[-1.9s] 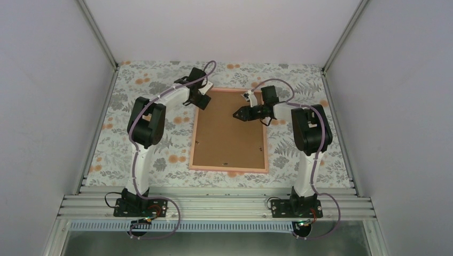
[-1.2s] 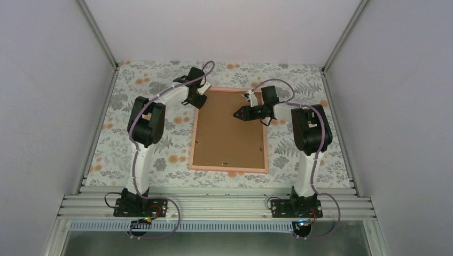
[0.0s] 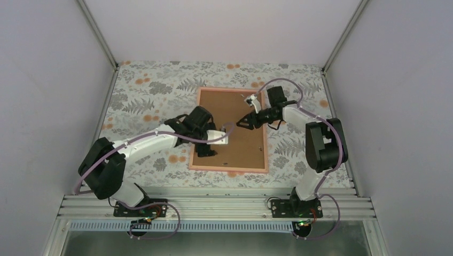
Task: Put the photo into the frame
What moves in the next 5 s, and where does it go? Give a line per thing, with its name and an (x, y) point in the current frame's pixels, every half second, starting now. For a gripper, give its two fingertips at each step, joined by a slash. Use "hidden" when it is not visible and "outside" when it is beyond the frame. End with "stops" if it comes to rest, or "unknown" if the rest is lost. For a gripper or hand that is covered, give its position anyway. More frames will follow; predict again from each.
robot's left gripper: (217, 134)/(217, 153) (227, 161)/(223, 175) (226, 162)/(222, 176) (226, 163)/(222, 173) (225, 167)/(222, 173) (224, 163)/(220, 173) (224, 162)/(221, 173) stops
robot's right gripper: (237, 124)/(241, 121) (241, 140)/(245, 138) (242, 141)/(246, 138) (242, 141)/(246, 138) (242, 141)/(246, 139) (242, 140)/(247, 137) (255, 141)/(265, 129) (263, 147)/(275, 136) (259, 152)/(271, 140) (263, 148)/(272, 140) (263, 147)/(271, 140)

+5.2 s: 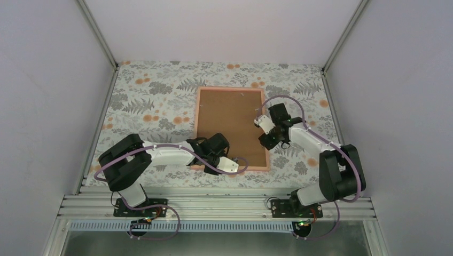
robot's left gripper: (226, 164)/(223, 171) (223, 166)/(220, 174) (222, 167)/(219, 174) (222, 167)/(219, 174) (222, 167)/(219, 174) (222, 168)/(219, 174) (221, 169)/(217, 177) stops
robot's right gripper: (261, 143)/(270, 135) (255, 138)/(261, 129) (256, 147)/(259, 140) (258, 152)/(260, 146) (260, 150)/(261, 147) (262, 149)/(262, 145) (257, 124)/(260, 115) (257, 118)/(261, 110) (254, 112)/(258, 107) (258, 116)/(262, 110) (257, 106)/(261, 100)

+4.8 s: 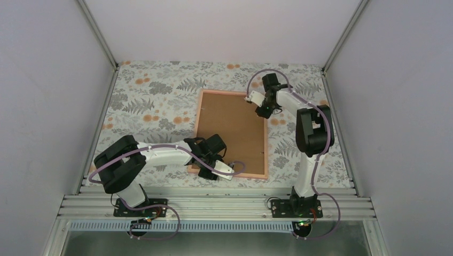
robot's left gripper: (221, 171)/(218, 180) (221, 171)/(218, 180) (221, 171)/(218, 179) (222, 171)/(219, 179) (223, 171)/(220, 179) (223, 171)/(220, 179) (223, 169)/(220, 179) (218, 139)/(220, 149) (200, 119)/(206, 127) (193, 117)/(200, 123) (193, 118)/(200, 125)
robot's right gripper: (259, 115)/(263, 109) (256, 108)/(261, 103) (258, 114)/(262, 107) (261, 116)/(264, 109) (264, 116)/(266, 109) (267, 116)/(268, 109) (262, 94)/(266, 85) (257, 102)/(264, 93) (250, 100)/(259, 89) (251, 99)/(256, 93) (252, 98)/(256, 93)

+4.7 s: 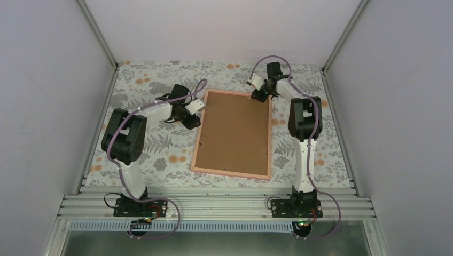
robot's left gripper: (193, 118)/(200, 124) (193, 118)/(200, 125) (194, 118)/(200, 124) (194, 117)/(200, 124) (193, 113)/(200, 121) (221, 142)/(221, 157) (233, 169)/(230, 181) (235, 168)/(232, 180) stops
robot's right gripper: (252, 97)/(255, 93) (252, 98)/(255, 93) (251, 99)/(254, 94) (250, 97)/(252, 94) (249, 97)/(254, 91) (261, 78)/(273, 68) (275, 98)/(288, 95) (276, 104)/(287, 106) (265, 108)/(274, 109) (267, 112)/(275, 112) (267, 112)/(274, 113)

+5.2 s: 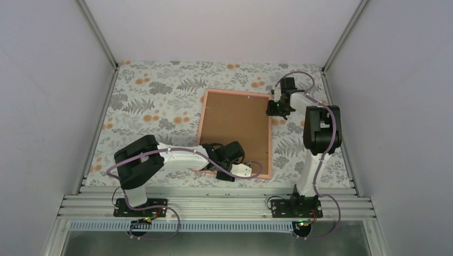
pink picture frame with photo: (234, 132) (234, 132) (235, 132) (236, 128) (234, 126) (233, 124) (235, 123) (243, 103) (260, 67) (252, 78) (231, 115)
robot's left gripper: (236, 166)/(234, 178) (236, 166)/(234, 178) (236, 167)/(235, 175) (235, 166)/(234, 169) (238, 159)/(238, 162) (239, 159)/(239, 163) (239, 156)/(238, 163) (215, 92)/(223, 114) (159, 66)/(179, 76) (127, 61)/(149, 64) (126, 60)/(146, 63)
robot's right gripper: (267, 113)/(273, 113) (267, 113)/(273, 114) (263, 102)/(279, 103) (273, 113)/(283, 118) (268, 120)/(273, 128) (262, 124)/(262, 131) (261, 124)/(261, 126) (267, 107)/(268, 109) (283, 68)/(286, 67) (255, 88)/(258, 84) (233, 130)/(234, 124)

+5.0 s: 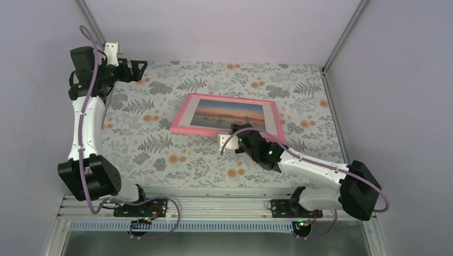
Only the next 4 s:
pink picture frame with photo: (229, 117) (228, 127) (227, 131) stops
robot's left gripper: (126, 60)/(146, 63) (130, 65)/(149, 68) (149, 80)/(167, 88) (160, 100)/(175, 111) (167, 118)/(173, 125) (176, 124)/(179, 132) (175, 130)/(178, 138) (173, 131)/(176, 140) (166, 120)/(174, 138)
robot's right gripper: (233, 132)/(234, 125) (230, 160)/(229, 140) (234, 135)/(239, 113) (267, 128)/(278, 114) (282, 134)/(291, 125) (279, 130)/(288, 121) (276, 130)/(285, 120) (274, 129)/(283, 120) (275, 125)/(287, 113)

